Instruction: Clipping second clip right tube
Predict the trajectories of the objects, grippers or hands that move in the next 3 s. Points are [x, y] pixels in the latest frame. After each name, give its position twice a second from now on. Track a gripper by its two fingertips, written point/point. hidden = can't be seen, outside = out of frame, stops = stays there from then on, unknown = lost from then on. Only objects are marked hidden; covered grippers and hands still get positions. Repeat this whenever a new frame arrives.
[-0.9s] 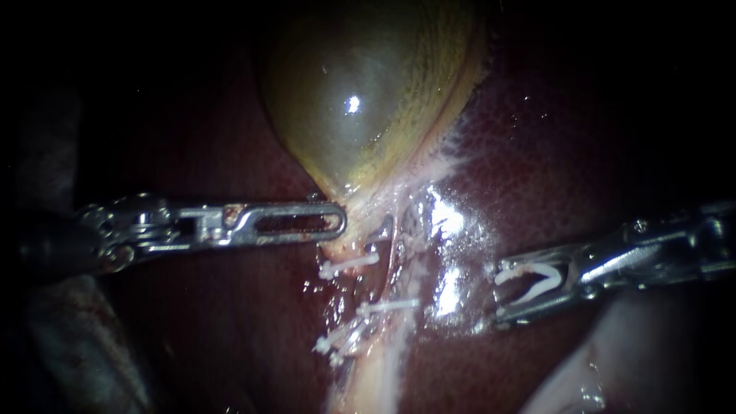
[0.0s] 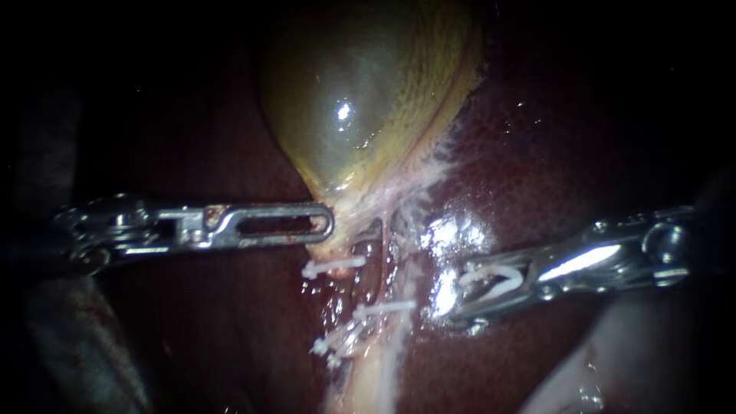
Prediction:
white V-shaped surgical clip: [492, 284] [439, 294] [423, 286] [409, 281] [395, 283] [382, 288] [375, 293]
white locked surgical clip: [332, 267] [315, 270] [313, 275] stops
left gripper: [333, 220]/[329, 229] [314, 222]/[309, 231] [312, 227]/[307, 236] stops
right gripper: [462, 269]/[451, 325] [414, 283]/[398, 330] [398, 274]/[384, 319] [385, 268]/[371, 313] [374, 273]/[359, 315] [362, 281]/[347, 317] [354, 289]/[343, 317]

